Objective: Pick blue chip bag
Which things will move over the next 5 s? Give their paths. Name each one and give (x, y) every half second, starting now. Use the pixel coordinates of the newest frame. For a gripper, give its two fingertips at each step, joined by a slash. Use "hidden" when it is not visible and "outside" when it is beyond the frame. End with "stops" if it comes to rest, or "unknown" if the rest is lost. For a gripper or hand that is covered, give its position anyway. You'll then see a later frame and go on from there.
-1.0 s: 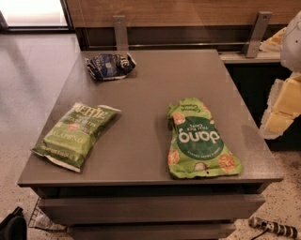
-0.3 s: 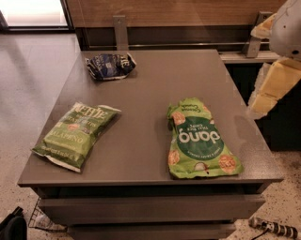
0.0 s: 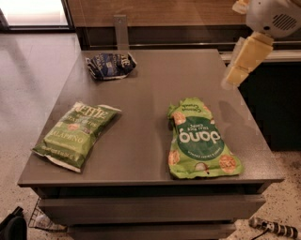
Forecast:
blue chip bag: (111, 67) (111, 67) (111, 67) (111, 67) (111, 67) (111, 67) (111, 67) (111, 68) (109, 69) (104, 69) (102, 67)
robot gripper with yellow fingers: (228, 86)/(234, 7) (184, 62)/(203, 0) (159, 54)/(181, 3) (148, 53)/(169, 8) (134, 57)/(155, 16) (120, 63)/(141, 26) (103, 73)/(126, 38) (96, 85)/(119, 50) (93, 89)/(115, 56) (95, 83)/(106, 66) (96, 79)/(102, 69)

